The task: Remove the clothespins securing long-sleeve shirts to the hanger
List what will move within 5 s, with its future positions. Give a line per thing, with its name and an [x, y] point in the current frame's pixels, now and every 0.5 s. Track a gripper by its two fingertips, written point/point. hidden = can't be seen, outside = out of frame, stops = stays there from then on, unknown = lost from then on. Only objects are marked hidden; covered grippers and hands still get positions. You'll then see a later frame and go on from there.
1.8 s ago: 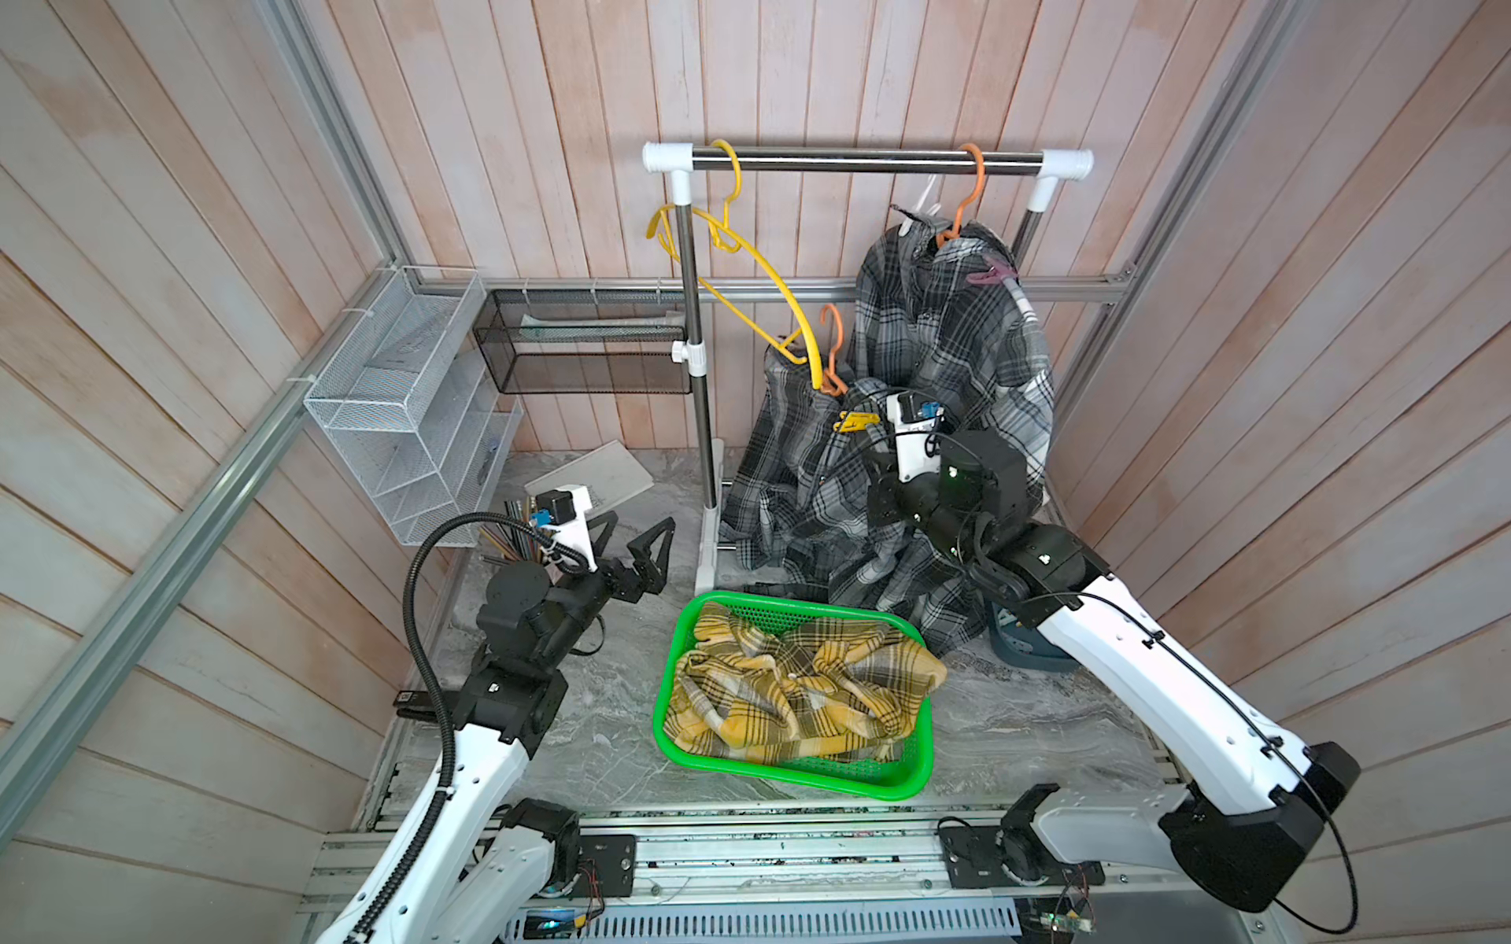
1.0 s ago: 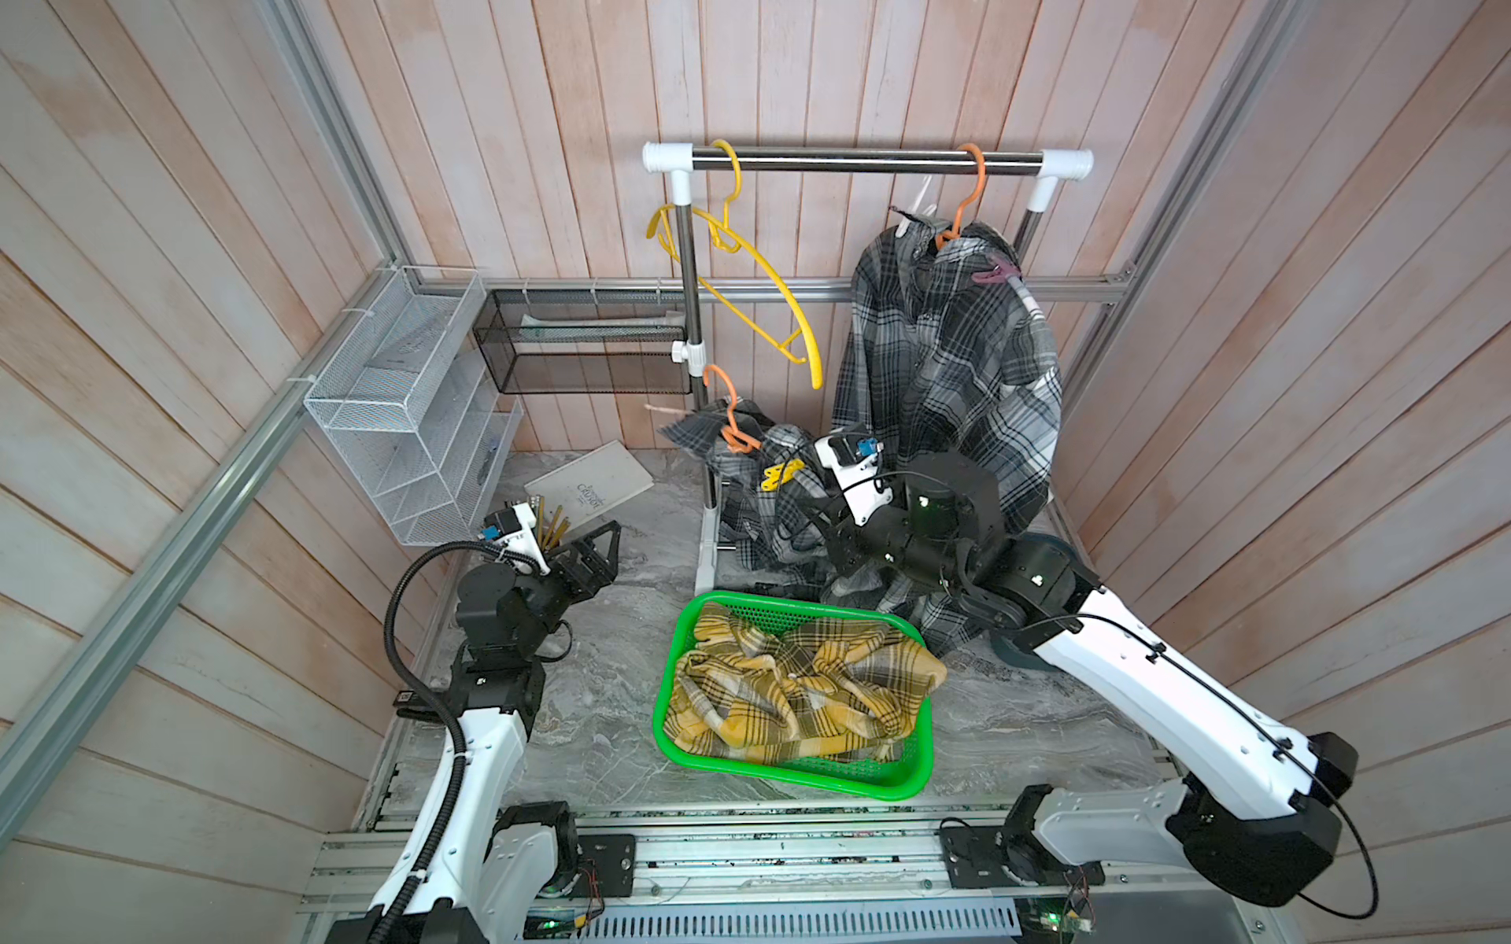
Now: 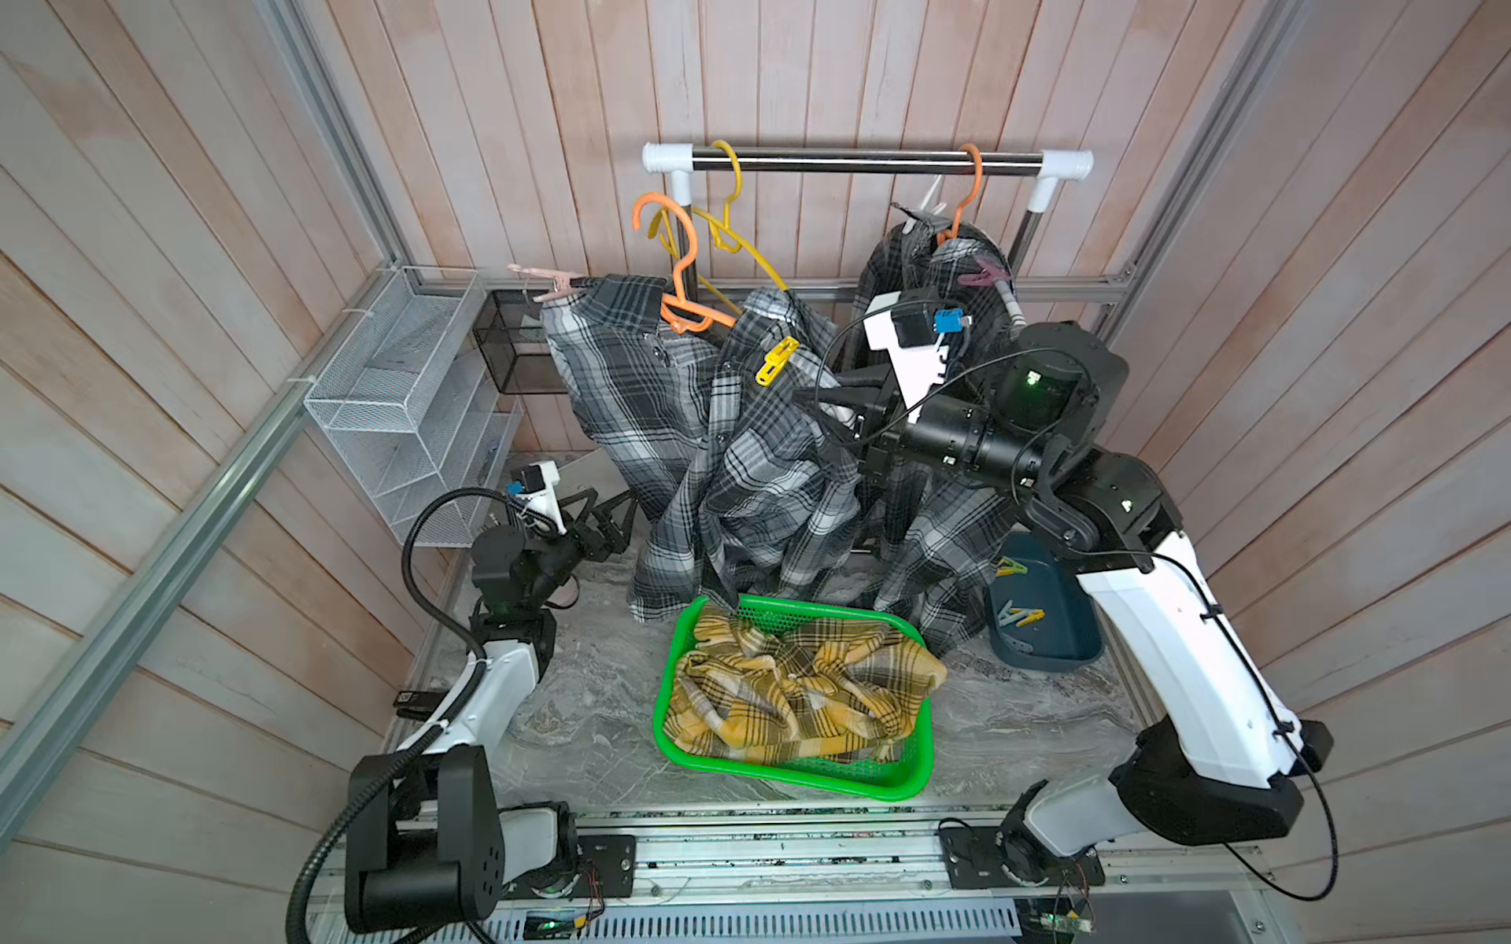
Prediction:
grey plaid shirt: [725, 439] [700, 426] [680, 389] [654, 354] [676, 396] [703, 460] [733, 487] [747, 489] stops
orange plastic hanger: [692, 307] [679, 290] [661, 231] [673, 156] [690, 196] [721, 287] [767, 334] [777, 335] [775, 341] [771, 344] [765, 329]
yellow clothespin: [777, 361] [775, 344] [765, 297] [793, 241] [812, 279] [826, 357] [852, 395] [862, 397] [863, 404] [864, 407] [864, 391]
pale pink clothespin: [545, 281] [510, 264] [470, 203] [430, 92] [455, 131] [526, 228] [613, 276] [624, 276] [615, 284] [601, 290] [585, 278]
robot's left gripper: [596, 489]/[636, 491] [630, 447]/[631, 448] [687, 437]/[688, 437] [741, 439]/[742, 440] [788, 477]/[789, 478] [781, 543]/[782, 543] [695, 564]/[730, 568] [615, 557]/[666, 551] [587, 509]/[649, 503] [611, 454]/[612, 454] [719, 456]/[720, 456]
robot's right gripper: [794, 395]/[798, 388] [793, 382]/[796, 375] [778, 334]/[780, 327] [798, 285]/[800, 277] [813, 311]/[814, 303] [822, 402]/[824, 395] [857, 432]/[860, 427] [867, 428]/[869, 422] [865, 435]/[866, 429] [865, 443]/[866, 437] [867, 419]/[867, 412]

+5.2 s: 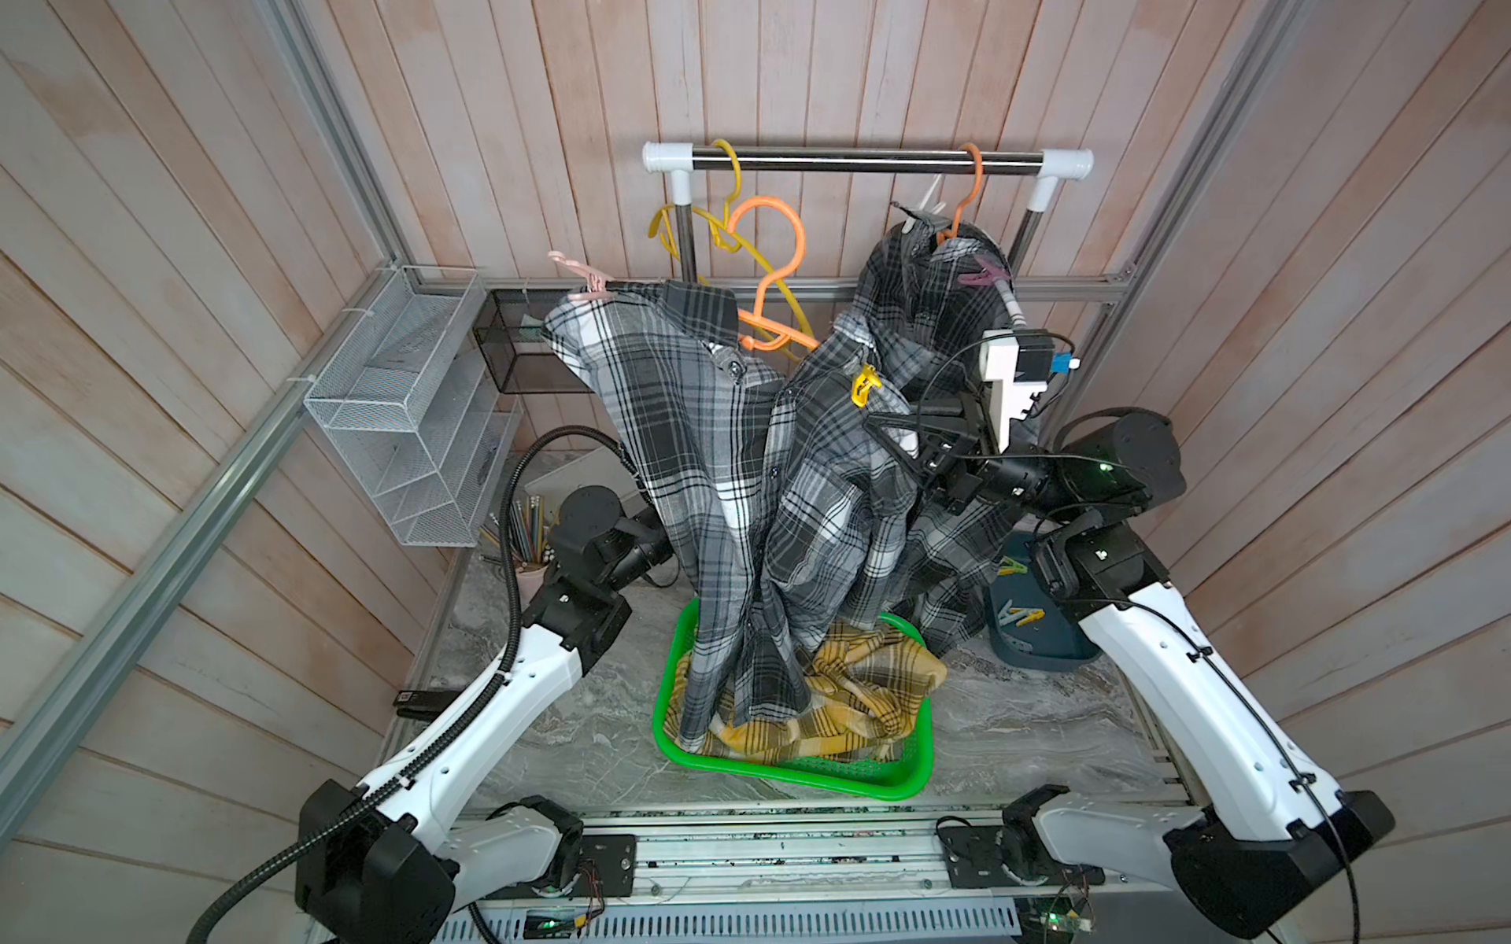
grey plaid shirt: [751, 484] [757, 552] [774, 591] [781, 596] [782, 591] [784, 587] [786, 587] [784, 605] [781, 624] stops
orange plastic hanger: [763, 323] [766, 413] [781, 461] [790, 464] [786, 456] [786, 450] [782, 453] [774, 479] [755, 509] [743, 522] [737, 530]
yellow clothespin: [864, 385] [855, 460] [846, 505] [847, 501] [845, 494] [845, 489] [844, 493] [837, 517] [815, 545] [801, 557] [794, 562]
pale pink clothespin: [578, 274] [610, 380] [665, 420] [689, 426] [687, 419] [683, 413] [677, 417] [671, 449] hidden hidden hidden
robot's left gripper: [754, 470]/[755, 471] [762, 578]/[763, 578] [707, 582]/[724, 580] [638, 579]/[666, 568] [712, 641]/[744, 651] [747, 624]/[748, 624] [730, 605]/[757, 609] [661, 556]/[700, 561] [737, 496]/[759, 506] [737, 479]/[760, 489] [723, 478]/[748, 487]
robot's right gripper: [866, 419]/[866, 413] [858, 499]/[858, 494] [853, 536]/[855, 533] [856, 531]/[859, 528] [854, 522]/[857, 518] [856, 513]/[859, 509] [854, 526]/[857, 522] [850, 543]/[853, 539] [827, 573]/[830, 568] [816, 581]/[819, 576] [812, 583]/[815, 578]

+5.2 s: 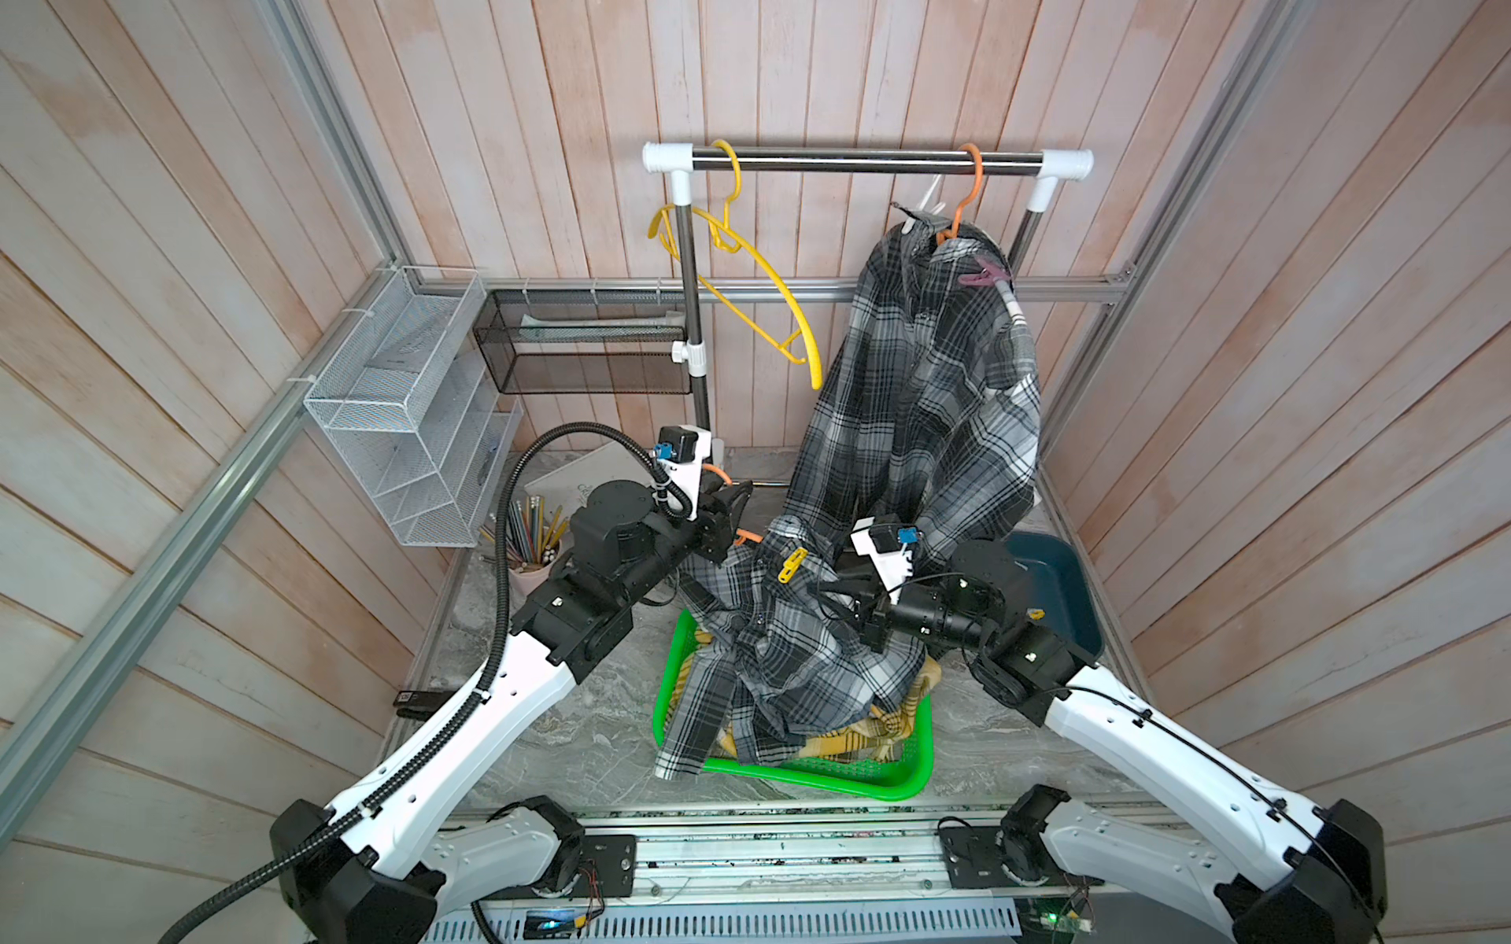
robot's left gripper: [726, 476]/[752, 486] [737, 480]/[744, 483] [751, 487]/[757, 491] stops
robot's right gripper: [809, 587]/[812, 581] [807, 588]/[810, 583] [812, 581]/[834, 548] [791, 589]/[816, 552] [783, 579]/[803, 547] [782, 583]/[803, 551] [772, 593]/[793, 558] [771, 586]/[789, 557] [772, 574]/[781, 560] [774, 569]/[779, 560] [776, 547]/[783, 537]

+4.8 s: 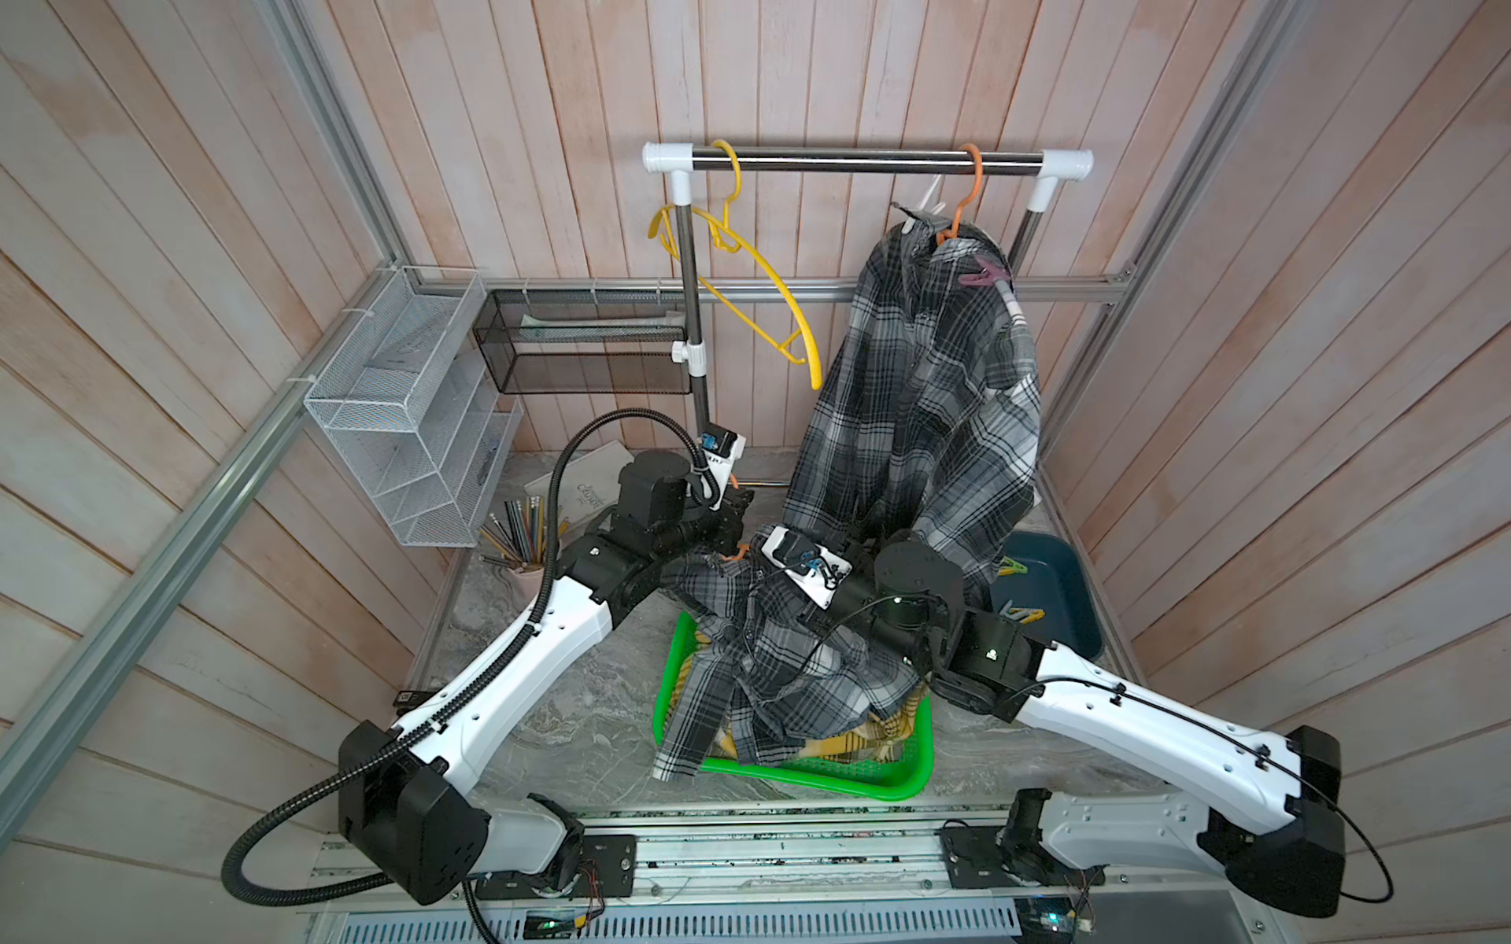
yellow clothespin: hidden [815, 536] [885, 576] hidden hidden hidden hidden hidden [1036, 640] stops
robot's left gripper: [747, 493]/[752, 496] [747, 497]/[751, 500] [747, 497]/[750, 499] [738, 492]/[741, 493] [734, 493]/[737, 494] [732, 492]/[735, 493] [733, 495]/[736, 496] [729, 492]/[733, 493] [714, 484]/[718, 484] [705, 484]/[709, 484] [702, 486]/[706, 486]
robot's right gripper: [770, 556]/[776, 547] [793, 537]/[801, 529] [883, 573]/[891, 570] [1007, 605]/[1015, 609] [1047, 599]/[1054, 605] [1056, 541]/[1082, 562] [929, 613]/[950, 617] [828, 626]/[845, 611] [743, 590]/[775, 567] [699, 618]/[737, 593] [679, 644]/[717, 620]

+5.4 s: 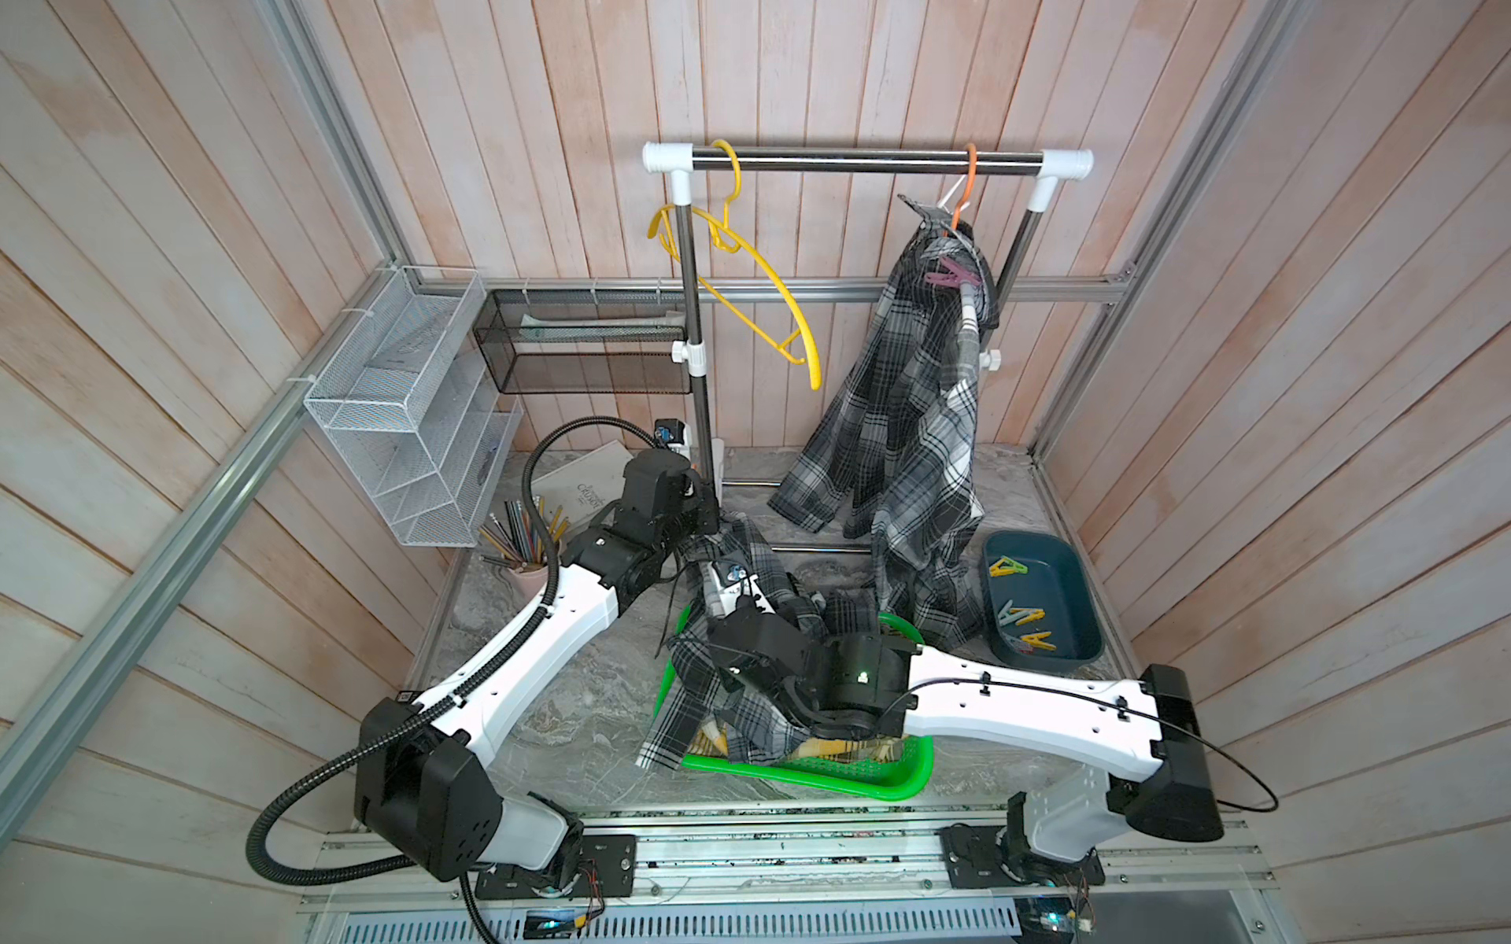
grey plaid shirt: [760, 647] [763, 642] [765, 640] [776, 627] [790, 612] [787, 616] [784, 620] [782, 621] [781, 623] stops
orange plastic hanger: [711, 533] [711, 533] [711, 531] [732, 512] [762, 492] [758, 503] [754, 511] [751, 510] [749, 516] [747, 517] [742, 529]
pale pink clothespin: hidden hidden hidden hidden [678, 471] [653, 493] [639, 506] [631, 507] [628, 518] [631, 517] [640, 505]
robot's left gripper: [700, 485]/[704, 485] [704, 479]/[708, 479] [705, 478]/[709, 478] [673, 469]/[721, 478] [604, 474]/[641, 501] [597, 484]/[632, 531] [610, 484]/[632, 530] [626, 496]/[643, 541] [637, 507]/[646, 534] [640, 512]/[645, 527] [633, 495]/[638, 507]
robot's right gripper: [714, 618]/[744, 603] [766, 587]/[787, 577] [761, 579]/[768, 575] [809, 548]/[815, 544] [846, 543]/[850, 539] [854, 555]/[855, 550] [852, 557]/[853, 552] [850, 556]/[850, 551] [849, 557]/[849, 552] [849, 557]/[849, 552] [841, 567]/[841, 563]

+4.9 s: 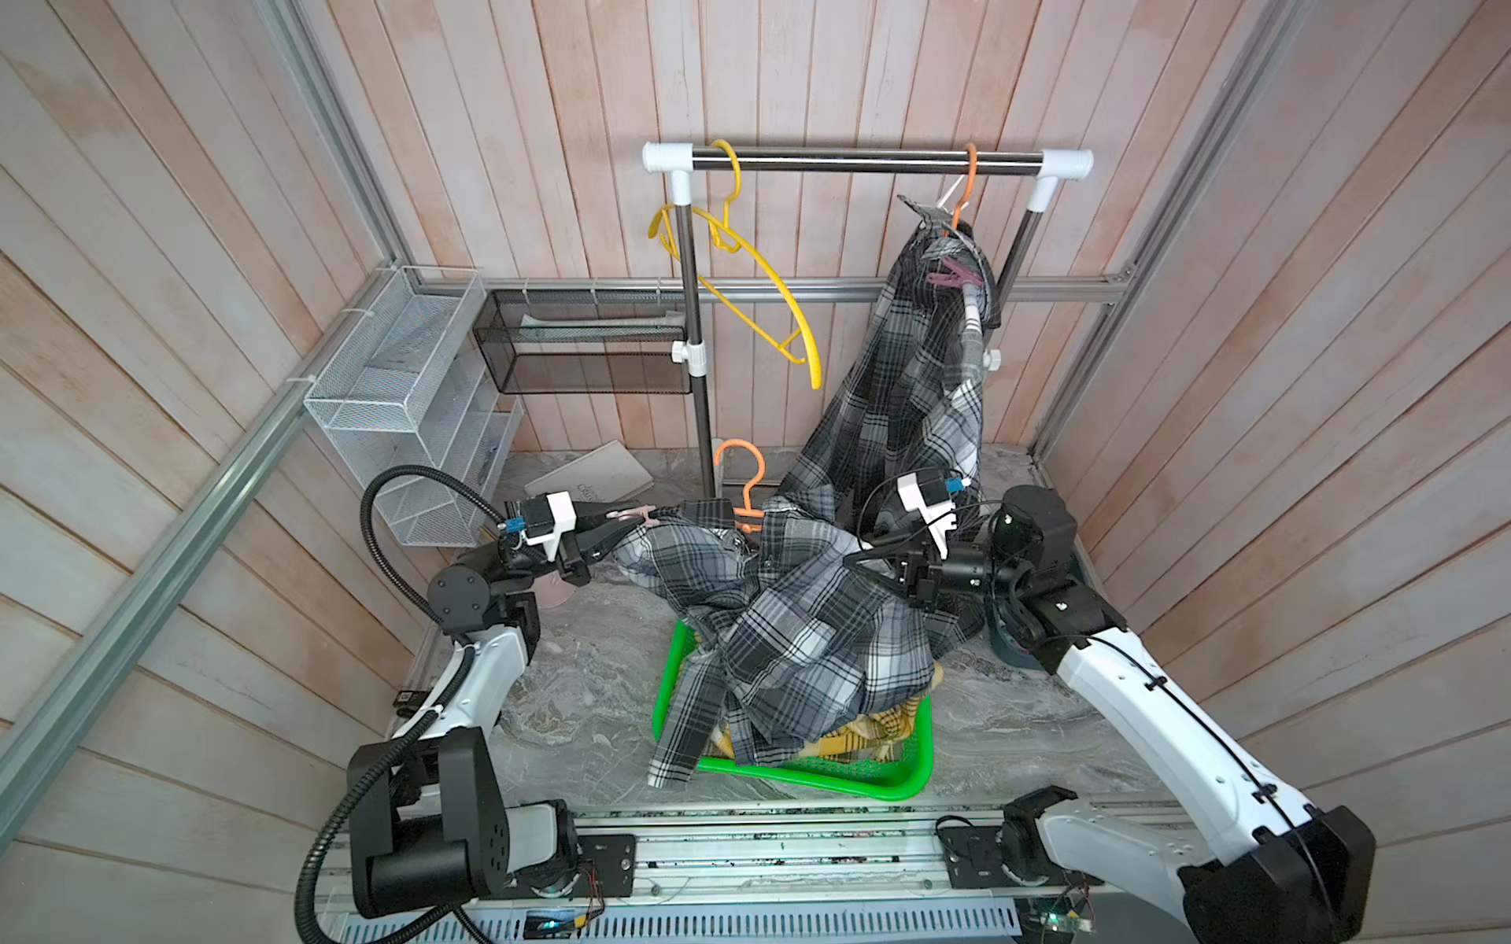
grey plaid shirt: [779, 625] [768, 650] [765, 662] stops
orange plastic hanger: [746, 517] [732, 563] [736, 580] stops
pale pink clothespin: [633, 514] [659, 479] [697, 485] [704, 501] [703, 510] [702, 513] [704, 514] [704, 514] [742, 532] [807, 560] [872, 589]
robot's left gripper: [637, 503]/[642, 515] [650, 448]/[657, 459] [699, 472]/[706, 479] [699, 484]/[708, 486] [694, 493]/[703, 494] [695, 498]/[703, 499] [698, 502]/[706, 503] [699, 502]/[707, 503] [699, 502]/[708, 503] [626, 477]/[670, 476] [574, 488]/[632, 479]
robot's right gripper: [844, 560]/[845, 555] [813, 615]/[815, 611] [804, 640]/[808, 637] [833, 571]/[859, 556] [758, 532]/[779, 513] [714, 527]/[727, 512] [699, 525]/[708, 514] [690, 527]/[702, 511] [693, 522]/[697, 516] [738, 540]/[744, 534] [866, 601]/[874, 600]

